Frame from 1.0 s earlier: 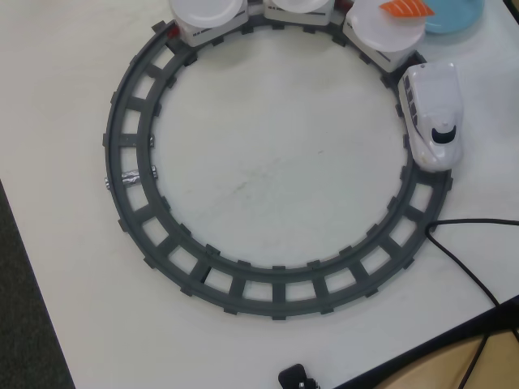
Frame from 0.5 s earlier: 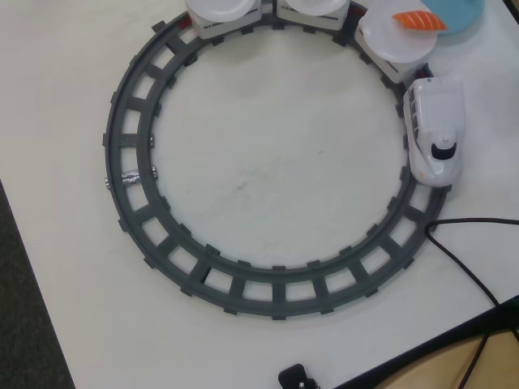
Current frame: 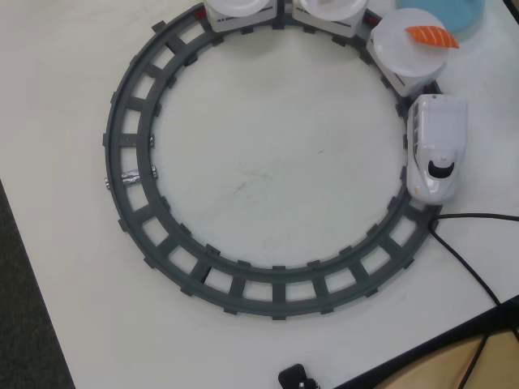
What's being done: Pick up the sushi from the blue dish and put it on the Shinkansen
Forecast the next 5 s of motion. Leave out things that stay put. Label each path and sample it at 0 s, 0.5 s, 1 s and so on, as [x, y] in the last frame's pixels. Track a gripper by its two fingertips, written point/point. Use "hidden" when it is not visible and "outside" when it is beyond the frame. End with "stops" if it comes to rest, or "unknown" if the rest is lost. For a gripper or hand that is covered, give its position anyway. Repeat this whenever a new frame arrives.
white toy Shinkansen train: [437, 148] [436, 164] [432, 179] [427, 194] [420, 208] [411, 223] [400, 236] [387, 248] [373, 259] [358, 268] [342, 275]
train car with white plate: [408, 49] [418, 62] [425, 76] [432, 92] [437, 107] [441, 122] [443, 139] [442, 155] [438, 172] [432, 187] [425, 202]
train car with white plate: [330, 7] [345, 11] [360, 15] [374, 19] [387, 29] [399, 39] [410, 51] [418, 64] [426, 78] [432, 94] [436, 109]
train car with white plate: [240, 4] [255, 2] [271, 1] [285, 1] [302, 2] [317, 4] [333, 7] [348, 11] [362, 15] [375, 22] [387, 32]
orange salmon sushi: [432, 36] [442, 52] [450, 69] [457, 86] [461, 104] [463, 123] [463, 142] [461, 160] [457, 178] [450, 196] [441, 213]
red and white octopus sushi: hidden hidden [362, 0] [379, 4] [394, 13] [407, 24] [418, 37] [428, 50] [436, 66] [442, 82] [445, 98]
black cable: [457, 256] [478, 245] [489, 229] [488, 232] [484, 231] [480, 230] [480, 231] [476, 236] [467, 244] [458, 250] [451, 254]

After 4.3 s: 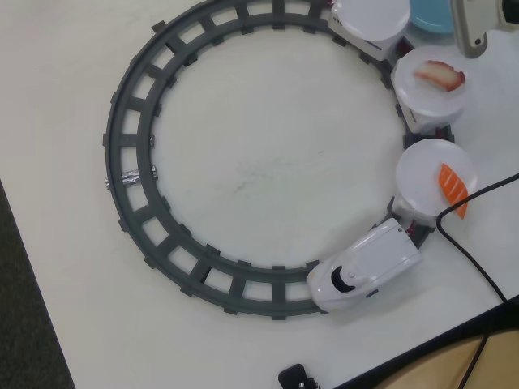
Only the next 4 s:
white toy Shinkansen train: [365, 266] [348, 272] [332, 279] [315, 284] [295, 288] [277, 289] [259, 289] [242, 286] [232, 284]
train car with white plate: [435, 182] [428, 196] [420, 211] [413, 225] [401, 238] [387, 249] [373, 260] [358, 269] [349, 273]
train car with white plate: [431, 88] [435, 103] [439, 118] [442, 133] [442, 149] [439, 165] [436, 181] [430, 196] [426, 204]
train car with white plate: [371, 19] [382, 28] [394, 37] [405, 47] [415, 60] [423, 73] [431, 87] [437, 102] [440, 111]
orange salmon sushi: [453, 190] [444, 206] [435, 223] [427, 239] [419, 253] [408, 261] [394, 271] [377, 282] [367, 288]
red and white octopus sushi: [440, 75] [444, 92] [447, 108] [451, 124] [451, 141] [448, 158] [445, 175] [439, 191] [435, 201]
pale cream sushi: hidden hidden hidden hidden hidden hidden [427, 80] [431, 95] [433, 105]
black cable: [461, 248] [454, 252] [447, 256] [442, 259] [448, 271] [452, 277] [456, 277] [465, 274] [474, 276]
white robot gripper: outside outside outside [420, 48]/[407, 36] [431, 62]/[413, 47] [440, 75]/[423, 60] [459, 86]/[442, 71] [478, 89]/[461, 75] outside

